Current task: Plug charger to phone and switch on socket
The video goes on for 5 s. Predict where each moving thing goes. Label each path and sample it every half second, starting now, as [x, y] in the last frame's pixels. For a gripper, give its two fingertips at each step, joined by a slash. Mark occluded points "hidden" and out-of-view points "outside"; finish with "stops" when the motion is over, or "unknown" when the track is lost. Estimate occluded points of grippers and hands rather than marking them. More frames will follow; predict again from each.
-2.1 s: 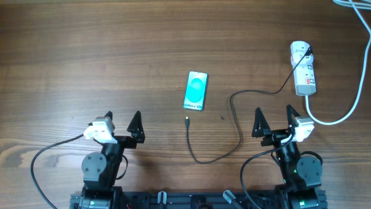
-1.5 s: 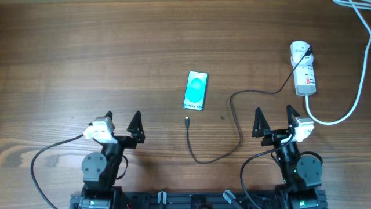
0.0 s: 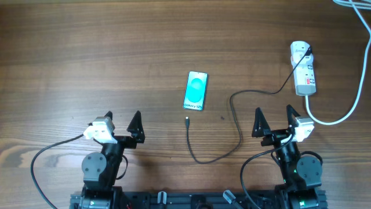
blue-screen smartphone: [196, 91] [196, 91] [196, 91] [196, 91] [196, 91] [196, 91] [196, 91] [196, 91] [196, 91] [191, 96] [162, 95]
robot's left gripper: [111, 112]/[138, 112] [111, 112]/[138, 112] [111, 112]/[138, 112] [109, 113]/[136, 111] [106, 106]/[135, 108] [102, 77]/[134, 70] [138, 75]/[138, 75] [166, 85]/[192, 84] [184, 87]/[210, 91] [183, 93]/[203, 96] [150, 100]/[170, 101]

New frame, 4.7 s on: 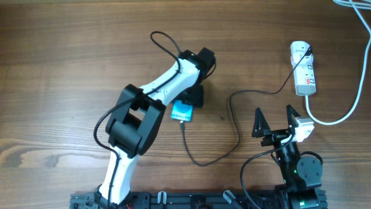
blue-screen smartphone: [184, 102] [150, 91] [149, 91] [156, 92] [162, 92] [168, 92] [174, 89] [181, 83] [186, 82] [190, 82] [190, 81]
robot's left gripper: [174, 102]/[193, 105] [141, 96]/[161, 93] [141, 90]/[161, 86] [149, 92]/[172, 90] [153, 95]/[173, 92] [159, 95]/[184, 94] [163, 95]/[180, 92] [178, 86]/[190, 80] [183, 85]/[194, 78] stops
robot's right gripper: [258, 109]/[286, 106] [258, 109]/[286, 106] [258, 109]/[286, 106] [258, 109]/[286, 106] [258, 109]/[286, 106] [258, 109]/[286, 106] [257, 109]/[285, 106] [250, 112]/[275, 103] [219, 86]/[236, 87] [183, 89]/[195, 90] [191, 91]/[193, 91]

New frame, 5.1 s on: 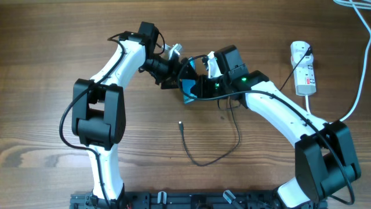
blue-screen smartphone: [189, 81] [188, 49] [185, 42] [185, 42] [184, 42] [182, 49] [179, 77] [180, 91] [172, 86] [136, 57] [129, 59]
robot's left gripper: [184, 86]/[198, 78] [182, 50]/[183, 44] [184, 37]/[184, 35] [194, 44]/[194, 41] [191, 43]/[191, 40] [191, 41]/[191, 41] [175, 80]/[176, 80] [179, 90]/[181, 90] [179, 91]/[180, 91] [142, 56]/[142, 56] [135, 58]/[135, 58]
robot's right gripper: [192, 91]/[193, 91] [192, 62]/[192, 62] [187, 59]/[187, 59] [187, 62]/[187, 62] [189, 58]/[189, 59] [191, 52]/[196, 57] [208, 94]/[229, 98] [209, 100]/[231, 103] [212, 100]/[225, 101] [183, 124]/[199, 119] [200, 140]/[207, 137]

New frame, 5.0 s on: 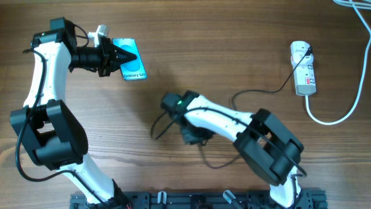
blue-screen smartphone: [129, 59] [129, 59] [129, 59] [129, 59] [129, 60] [129, 60] [130, 57] [134, 54] [154, 55] [177, 59] [181, 60]
black charger cable: [237, 111] [240, 114] [240, 114] [240, 114] [240, 114] [240, 114] [238, 113] [234, 110] [234, 110] [230, 107] [226, 103]
robot's left gripper: [135, 58]/[135, 58] [135, 58]/[135, 58] [135, 58]/[135, 58] [135, 58]/[135, 58] [135, 59]/[135, 59] [135, 59]/[135, 59] [135, 59]/[135, 59] [138, 51]/[138, 51] [161, 55]/[161, 55] [182, 59]/[182, 59] [187, 61]/[187, 61]
robot's right gripper: [200, 140]/[207, 137] [205, 127]/[217, 127] [202, 133]/[212, 134] [202, 133]/[206, 133] [202, 132]/[206, 132] [202, 131]/[207, 131] [206, 131]/[206, 131] [185, 118]/[186, 118] [179, 119]/[180, 119] [182, 110]/[183, 110] [177, 104]/[177, 104]

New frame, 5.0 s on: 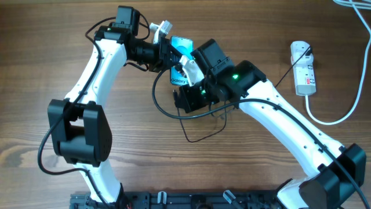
robot's left gripper: [187, 61]/[187, 61] [188, 59]/[188, 58] [188, 57]/[188, 57] [188, 57]/[188, 57] [185, 55]/[185, 55] [187, 56]/[187, 56] [187, 56]/[187, 56] [187, 56]/[187, 56] [187, 56]/[187, 56] [186, 57]/[186, 57] [183, 55]/[184, 55]
robot's right gripper: [177, 104]/[177, 104] [179, 102]/[180, 102] [179, 99]/[180, 98] [180, 97]/[180, 97] [184, 95]/[184, 95] [180, 97]/[181, 97] [180, 97]/[180, 97] [182, 96]/[182, 96] [182, 95]/[182, 95] [179, 94]/[179, 94] [177, 91]/[177, 91]

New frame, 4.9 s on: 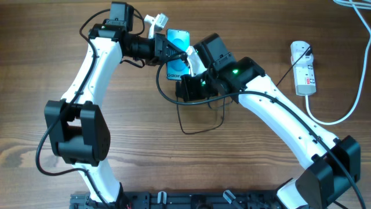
blue-screen smartphone: [178, 55] [181, 60] [182, 61] [186, 61] [187, 61] [185, 59] [183, 57] [186, 62] [172, 72] [177, 83] [176, 86]
robot's left gripper: [184, 56]/[185, 56] [184, 61]/[184, 60] [188, 61]/[188, 61] [193, 62]/[194, 62] [193, 62]/[193, 62] [193, 60]/[193, 60] [190, 58]/[190, 58] [192, 62]/[192, 62] [176, 72]/[176, 72] [181, 83]/[181, 83] [180, 86]/[180, 86]
robot's right gripper: [178, 92]/[178, 92] [180, 71]/[191, 71] [189, 85]/[210, 83] [171, 107]/[185, 107] [174, 103]/[189, 104] [182, 102]/[182, 102] [180, 98]/[180, 98] [190, 79]/[217, 83] [217, 83]/[246, 85] [215, 77]/[244, 80] [215, 77]/[244, 80]

